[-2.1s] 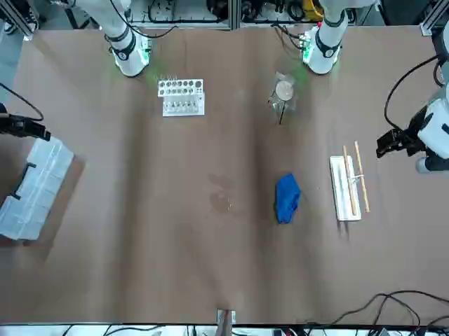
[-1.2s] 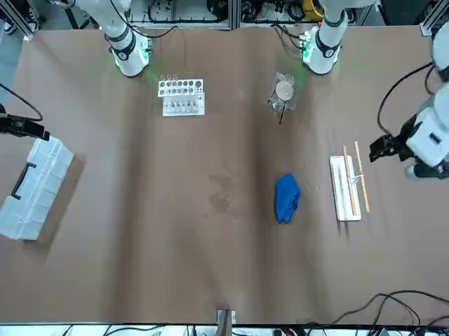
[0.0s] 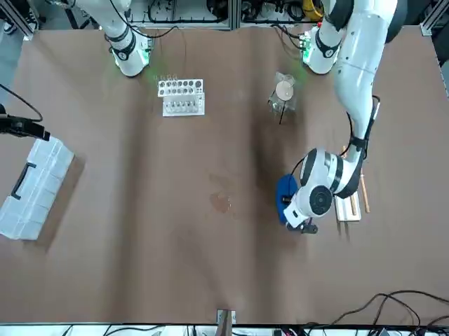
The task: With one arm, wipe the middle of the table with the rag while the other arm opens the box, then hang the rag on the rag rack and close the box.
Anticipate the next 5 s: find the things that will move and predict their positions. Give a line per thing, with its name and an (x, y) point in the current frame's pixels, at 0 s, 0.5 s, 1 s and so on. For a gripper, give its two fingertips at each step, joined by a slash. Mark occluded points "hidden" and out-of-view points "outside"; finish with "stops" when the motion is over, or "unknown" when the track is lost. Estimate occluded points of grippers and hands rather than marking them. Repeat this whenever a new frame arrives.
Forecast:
blue rag: (287, 198) (281, 198) (257, 195) (238, 198) (222, 199) (223, 198) (233, 198) (243, 198) (250, 199) (236, 198) (214, 193)
left gripper: (49, 139)/(50, 134) (49, 140)/(50, 134) (48, 140)/(49, 134) (51, 157)/(52, 151) (60, 180)/(62, 174) (62, 190)/(64, 184) (57, 192)/(59, 186) (52, 194)/(54, 189) (48, 193)/(50, 187) (40, 189)/(42, 183) (24, 183)/(26, 178)
right gripper: (283, 204)/(283, 196) (275, 200)/(275, 196) (253, 197)/(253, 193) (233, 199)/(233, 195) (219, 200)/(219, 195) (219, 199)/(219, 195) (228, 199)/(228, 195) (237, 199)/(237, 195) (244, 201)/(244, 197) (230, 200)/(230, 195) (210, 195)/(210, 191)

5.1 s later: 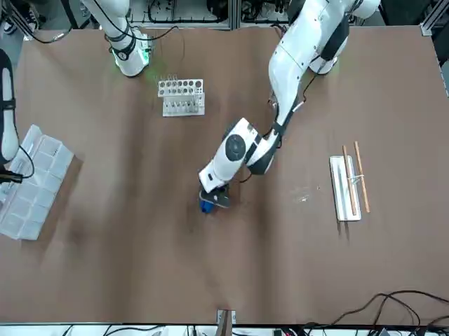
blue rag: (210, 192) (213, 195) (235, 200) (261, 196) (296, 184) (342, 175) (358, 179) (362, 184) stops
left gripper: (20, 182)/(22, 176) (13, 175)/(15, 169) outside (8, 168)/(9, 162) (37, 176)/(39, 170) (61, 179)/(62, 173) (55, 174)/(57, 168) (30, 163)/(32, 157) outside outside outside
right gripper: (206, 194)/(206, 190) (209, 196)/(209, 192) (230, 201)/(230, 197) (253, 198)/(253, 193) (290, 185)/(290, 181) (341, 176)/(341, 172) (357, 180)/(357, 176) (361, 187)/(361, 183) (362, 189)/(362, 185) (361, 192)/(362, 184) (364, 195)/(363, 183)

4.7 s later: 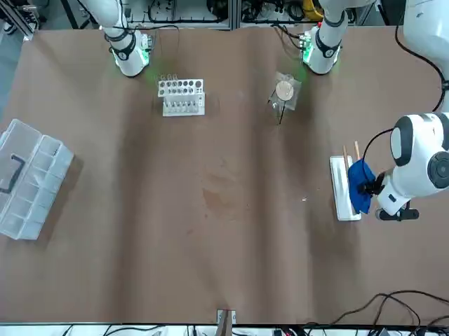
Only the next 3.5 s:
translucent plastic box with black handle: (29, 181) (29, 181) (29, 180) (33, 184) (36, 188) stops
left gripper: outside outside outside outside (32, 179)/(33, 173) (28, 179)/(29, 173) (18, 169)/(20, 163) (47, 166)/(49, 160)
right gripper: (360, 193)/(361, 183) (366, 196)/(365, 183) (382, 147)/(381, 137) (378, 137)/(376, 128) (375, 131)/(374, 122) (380, 136)/(377, 129) stops

